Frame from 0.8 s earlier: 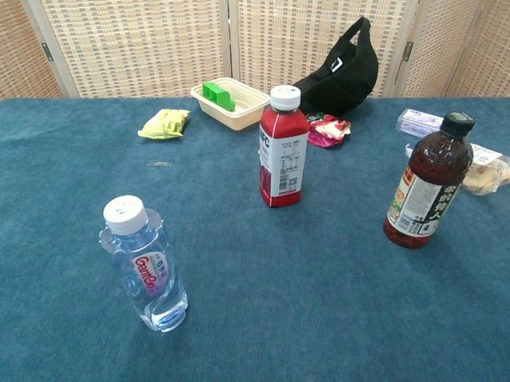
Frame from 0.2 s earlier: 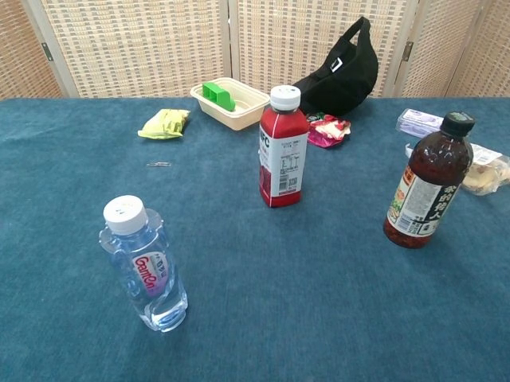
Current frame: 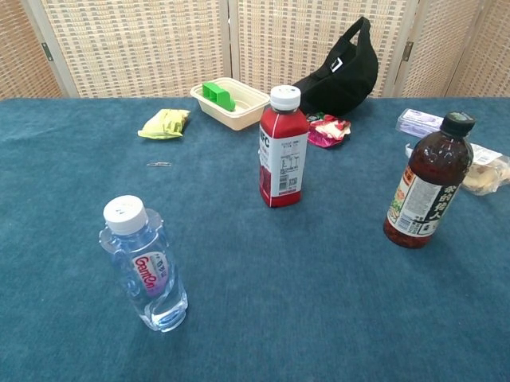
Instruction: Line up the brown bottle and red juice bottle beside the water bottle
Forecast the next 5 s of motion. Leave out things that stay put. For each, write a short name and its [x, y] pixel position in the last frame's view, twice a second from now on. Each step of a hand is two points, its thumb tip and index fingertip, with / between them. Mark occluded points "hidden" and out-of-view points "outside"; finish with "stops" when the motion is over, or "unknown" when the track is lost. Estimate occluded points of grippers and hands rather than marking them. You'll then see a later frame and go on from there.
brown bottle with black cap: [428, 183] [428, 183] [428, 183] [418, 179] [392, 181] [308, 214] [274, 254] [272, 260] stops
five-fingered robot hand: outside [508, 187]/[487, 109] [436, 206]/[412, 130] [420, 196]/[395, 142] [388, 195]/[362, 157] [306, 235]/[271, 189] [271, 280]/[232, 232] [295, 268]/[237, 182] [346, 176]/[297, 70] [362, 126]/[340, 31] [308, 140]/[300, 66]

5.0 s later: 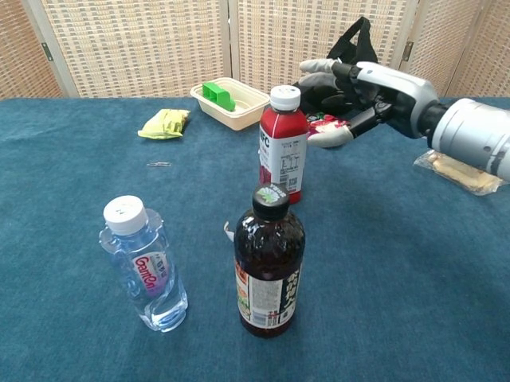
red juice bottle with white cap: [283, 149] [283, 149] [280, 150] [312, 130] [387, 174] [393, 237] [386, 256] [383, 251] [385, 253] [384, 251] [382, 250]
five-fingered robot hand: [308, 140]/[300, 66] [275, 162]/[273, 111] [260, 166]/[260, 134] [293, 149]/[282, 119] [379, 205]/[343, 163] [389, 272]/[348, 227] [384, 294]/[341, 249] [381, 288]/[321, 220] [391, 293]/[325, 208] [398, 283]/[331, 190] [430, 250]/[363, 152]

